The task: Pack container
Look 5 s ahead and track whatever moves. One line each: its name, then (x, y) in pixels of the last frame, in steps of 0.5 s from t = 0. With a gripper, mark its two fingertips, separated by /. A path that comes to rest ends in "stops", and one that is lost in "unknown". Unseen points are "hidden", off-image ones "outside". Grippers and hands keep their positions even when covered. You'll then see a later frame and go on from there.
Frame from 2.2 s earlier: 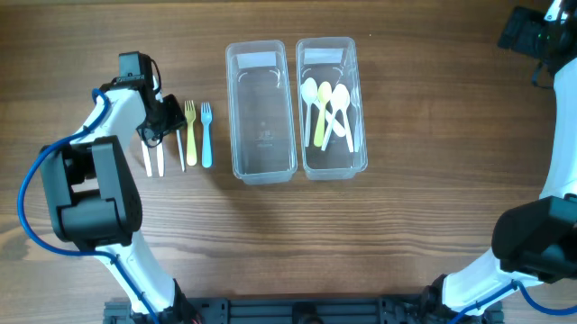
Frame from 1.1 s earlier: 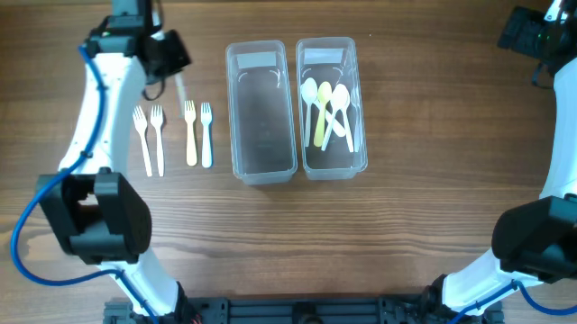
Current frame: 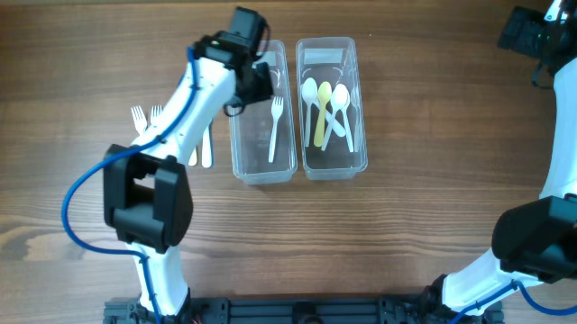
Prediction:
yellow plastic fork: (190, 133) (190, 133) (190, 133) (190, 133) (190, 133) (192, 106) (196, 60) (259, 84) (259, 109) stops
robot's left gripper: (246, 94)/(262, 90) (176, 93)/(194, 86) (179, 111)/(195, 107) (181, 121)/(197, 118) (181, 131)/(193, 129) (184, 129)/(185, 129) (179, 42)/(180, 42) (254, 78)/(260, 78) (207, 75)/(227, 70) (175, 101)/(194, 96) (188, 125)/(207, 121)

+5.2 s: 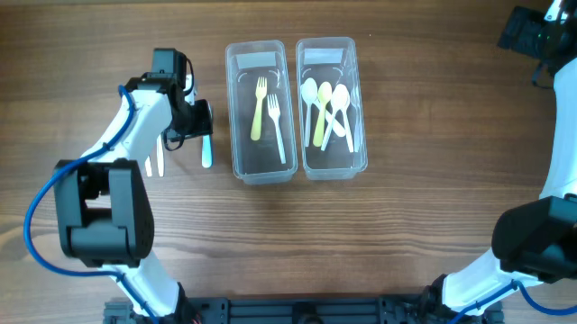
blue plastic fork: (206, 135) (206, 135) (204, 135) (180, 77) (243, 67) (269, 108) stops
robot's left gripper: (191, 131)/(208, 127) (195, 133)/(211, 130) (202, 132)/(205, 131) (177, 73)/(180, 72) (238, 60)/(240, 60) (260, 92)/(267, 92) (201, 83)/(208, 82) (163, 95)/(171, 93) (153, 114)/(165, 111) (157, 127)/(170, 125) (151, 127)/(161, 124)

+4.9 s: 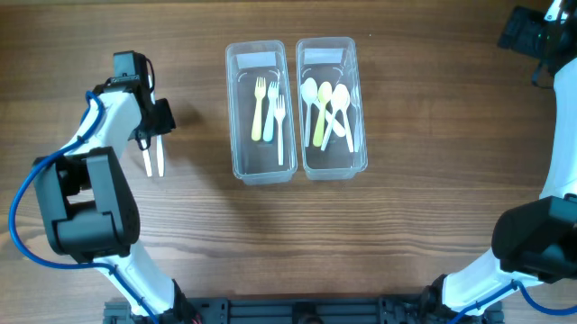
white plastic fork: (159, 140) (161, 138) (164, 136) (167, 105) (224, 101) (248, 116) (249, 127) stops
robot's left gripper: (150, 128)/(161, 125) (154, 132)/(166, 129) (163, 130)/(163, 130) (144, 68)/(145, 68) (226, 65)/(227, 65) (248, 96)/(258, 96) (205, 71)/(231, 68) (118, 97)/(142, 90) (117, 118)/(138, 111) (134, 131)/(153, 124) (140, 130)/(158, 123)

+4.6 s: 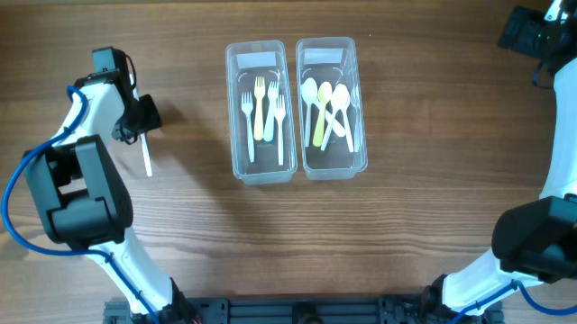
white plastic fork: (143, 140) (146, 140) (152, 139) (197, 111) (242, 83) (258, 86) (254, 109) (252, 123) stops
robot's left gripper: (135, 129)/(154, 122) (141, 129)/(157, 123) (151, 133)/(151, 133) (152, 47)/(153, 47) (253, 62)/(254, 62) (251, 75)/(258, 74) (227, 66)/(257, 61) (100, 45)/(142, 22) stops
robot's right gripper: (515, 28)/(569, 42) (515, 28)/(569, 42) (515, 28)/(569, 42) (515, 28)/(569, 42) (515, 28)/(569, 42) (515, 28)/(569, 42) (515, 28)/(569, 42) (515, 28)/(569, 42) (515, 28)/(569, 42) (513, 28)/(568, 41) outside

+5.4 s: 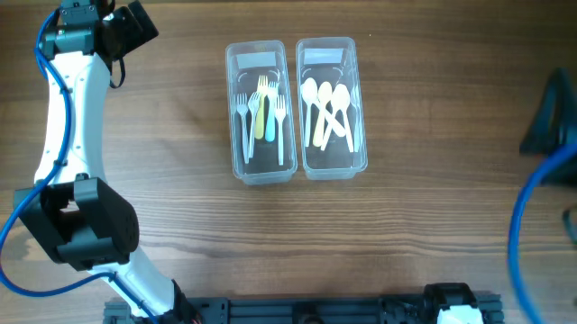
robot's left gripper: (100, 46)/(142, 23) (99, 46)/(142, 23) (99, 46)/(142, 23) (100, 46)/(142, 23) (100, 46)/(142, 23) (100, 46)/(142, 23) (100, 46)/(142, 23) (96, 50)/(138, 27) (0, 40)/(61, 4) (12, 163)/(77, 134) (100, 161)/(148, 148)
robot's right gripper: (556, 76)/outside (457, 147)/(523, 147) (428, 157)/(482, 155) (416, 160)/(466, 157) (405, 165)/(457, 156) (402, 167)/(454, 157) (400, 170)/(449, 160) stops

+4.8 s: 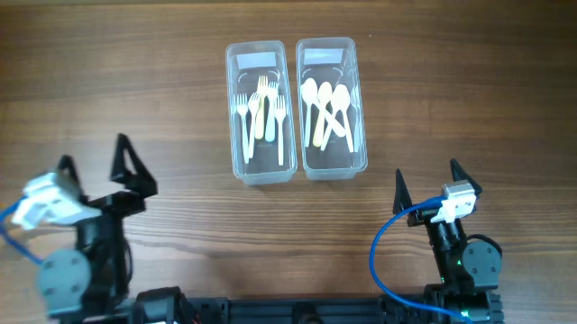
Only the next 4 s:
robot's left gripper: (72, 160)/(125, 141) (125, 165)/(170, 157) (135, 171)/(178, 165) (145, 176)/(186, 168) (140, 173)/(189, 171) stops

